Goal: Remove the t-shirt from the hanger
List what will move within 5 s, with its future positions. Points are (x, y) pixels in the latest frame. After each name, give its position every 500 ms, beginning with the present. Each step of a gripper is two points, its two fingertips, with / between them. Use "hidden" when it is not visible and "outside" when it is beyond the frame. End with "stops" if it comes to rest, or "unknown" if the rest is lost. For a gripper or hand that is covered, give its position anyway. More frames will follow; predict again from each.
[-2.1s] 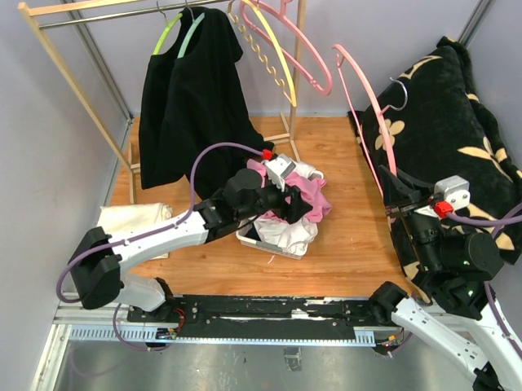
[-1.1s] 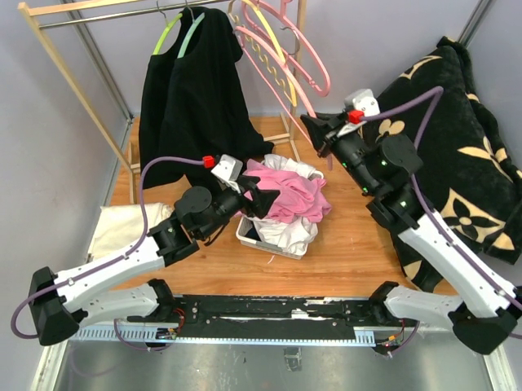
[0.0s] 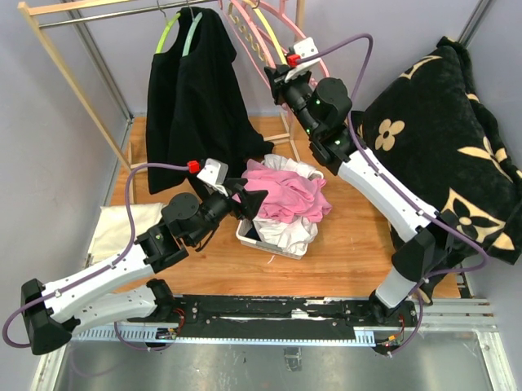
pink plastic hanger: (256, 44) (252, 37) (252, 33) (246, 39) (252, 44) (245, 44) stops
robot's left gripper: (247, 180)/(267, 189) (246, 181)/(266, 190) (241, 181)/(261, 190) (238, 180)/(258, 189) (236, 178)/(257, 187) (229, 183)/(249, 190) (220, 193)/(240, 199) (213, 195)/(232, 200) (208, 198)/(228, 202) (207, 198)/(226, 202) (212, 197)/(231, 201)
robot's right gripper: (267, 66)/(270, 64) (254, 57)/(257, 56) (253, 48)/(255, 47) (248, 60)/(254, 57) (261, 59)/(276, 53) (252, 66)/(268, 57) (201, 85)/(216, 74) (182, 96)/(197, 85) (169, 99)/(184, 90) (185, 99)/(200, 92) (214, 93)/(230, 86)

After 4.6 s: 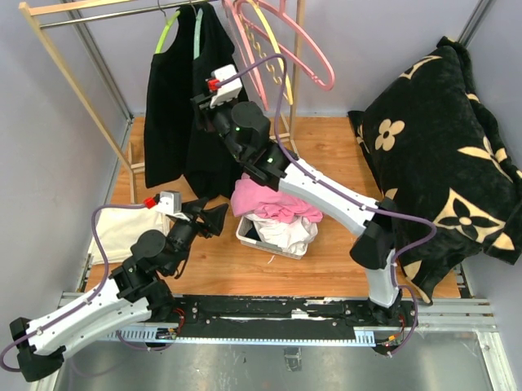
black printed t-shirt: (217, 112) (219, 112) (222, 112) (224, 112) (221, 112) (229, 111) stops
robot's right gripper: (192, 99)/(208, 93) (218, 90)/(235, 83) (216, 88)/(232, 79) (197, 74)/(213, 65) (198, 86)/(214, 79) (213, 82)/(231, 75) (206, 72)/(222, 64) (202, 75)/(218, 67) (212, 84)/(226, 78) (211, 82)/(224, 76) (212, 62)/(226, 56)

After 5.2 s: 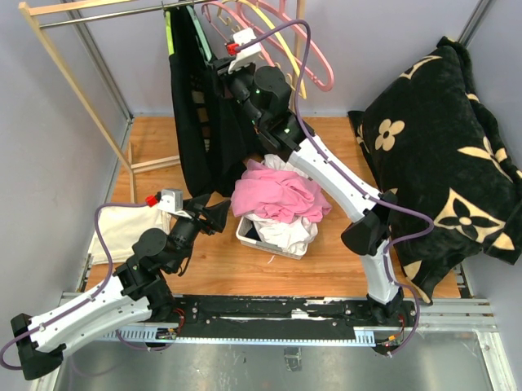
mint green hanger: (208, 51) (207, 51) (208, 51) (211, 51) (215, 51) (225, 54) (253, 78) (301, 92) (325, 103) (335, 106) (320, 114)
black printed t-shirt: (227, 109) (226, 110) (226, 110) (226, 109) (226, 107) (229, 106) (255, 125) (292, 140) (310, 148) (315, 150) (307, 156)
robot's left gripper: (210, 195)/(230, 199) (210, 194)/(229, 198) (208, 194)/(228, 198) (208, 194)/(227, 198) (209, 192)/(229, 196) (212, 187)/(232, 191) (225, 161)/(248, 167) (246, 133)/(271, 142) (250, 133)/(275, 143) (252, 128)/(278, 140) (269, 91)/(298, 107)
robot's right gripper: (210, 65)/(223, 59) (207, 74)/(221, 67) (209, 68)/(217, 64) (212, 67)/(217, 65) (218, 60)/(223, 58) (227, 63)/(232, 61) (270, 99)/(275, 96) (340, 131)/(346, 128) (360, 147)/(366, 144) (370, 151)/(376, 148) (355, 155)/(361, 152)

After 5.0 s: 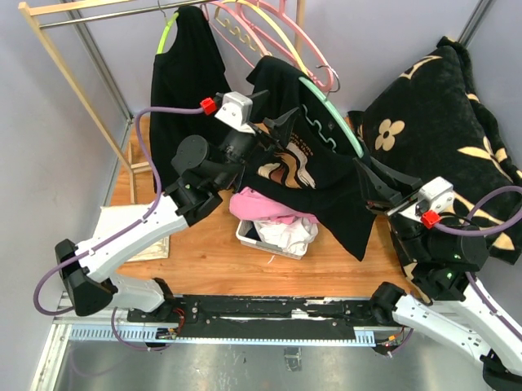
mint green hanger: (319, 115) (312, 121) (313, 122) (309, 126) (304, 130) (302, 131) (301, 131) (299, 122) (293, 103) (287, 88) (284, 85)
black printed t-shirt: (307, 156) (303, 160) (298, 158) (294, 160) (290, 163) (287, 163) (286, 163) (285, 160) (281, 150) (277, 143) (276, 140)
robot's left gripper: (269, 91)/(298, 107) (279, 91)/(291, 97) (304, 106)/(304, 106) (303, 111)/(318, 136) (281, 91)/(303, 123) (301, 91)/(316, 110) (304, 95)/(311, 103) (306, 95)/(307, 96) (292, 59)/(293, 59) (289, 47)/(290, 48) (281, 36)/(282, 36)
robot's right gripper: (355, 156)/(360, 152) (349, 160)/(354, 156) (345, 156)/(350, 152) (341, 155)/(346, 152) (338, 156)/(343, 153) (332, 159)/(337, 156) (333, 160)/(337, 157) (329, 162)/(345, 151) (336, 168)/(363, 150) (336, 176)/(352, 165) (349, 171)/(350, 171)

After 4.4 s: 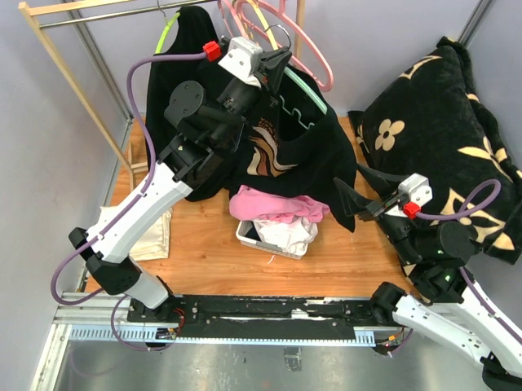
mint green hanger: (287, 89) (284, 85) (281, 82) (280, 81) (284, 90) (285, 93) (285, 91) (282, 117) (285, 130) (286, 134) (287, 136)
black printed t-shirt: (277, 143) (276, 141) (274, 138) (273, 137) (271, 140) (268, 140) (264, 136) (256, 151) (258, 157) stops
robot's left gripper: (289, 49)/(290, 50) (283, 39)/(284, 39) (263, 16)/(264, 17) (272, 32)/(273, 33) (276, 48)/(277, 48) (272, 43)/(273, 43) (267, 33)/(268, 33) (276, 70)/(277, 71) (286, 89)/(287, 89) (294, 94)/(295, 95) (295, 95)/(295, 96)
robot's right gripper: (335, 176)/(354, 163) (348, 171)/(348, 171) (362, 170)/(362, 170) (339, 176)/(361, 167) (330, 170)/(344, 162) (339, 165)/(340, 164) (337, 171)/(341, 169) (348, 173)/(371, 162) (343, 161)/(366, 146) (309, 168)/(328, 151) (311, 168)/(325, 155)

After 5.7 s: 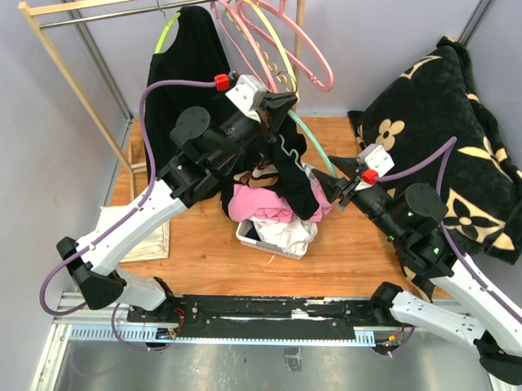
mint green hanger: (289, 138) (291, 139) (291, 138) (294, 136) (294, 135) (294, 134) (293, 136) (305, 134) (316, 132) (322, 132) (342, 132)
black printed t-shirt: (259, 160) (261, 160) (261, 160) (262, 160) (262, 160) (262, 160) (262, 160) (266, 154) (271, 148) (274, 145) (270, 142)
robot's left gripper: (297, 96)/(297, 97) (299, 99)/(300, 99) (300, 99)/(301, 100) (300, 97)/(301, 98) (301, 96)/(301, 97) (302, 97)/(303, 97) (300, 97)/(301, 97) (290, 87)/(309, 104) (284, 107)/(303, 124) (304, 107)/(310, 112) (292, 90)/(293, 91)
robot's right gripper: (314, 167)/(328, 155) (317, 164)/(332, 152) (321, 163)/(336, 152) (319, 164)/(339, 151) (320, 161)/(333, 152) (324, 159)/(337, 152) (329, 163)/(332, 161) (340, 162)/(343, 161) (349, 162)/(353, 160) (353, 163)/(357, 162) (368, 171)/(372, 170)

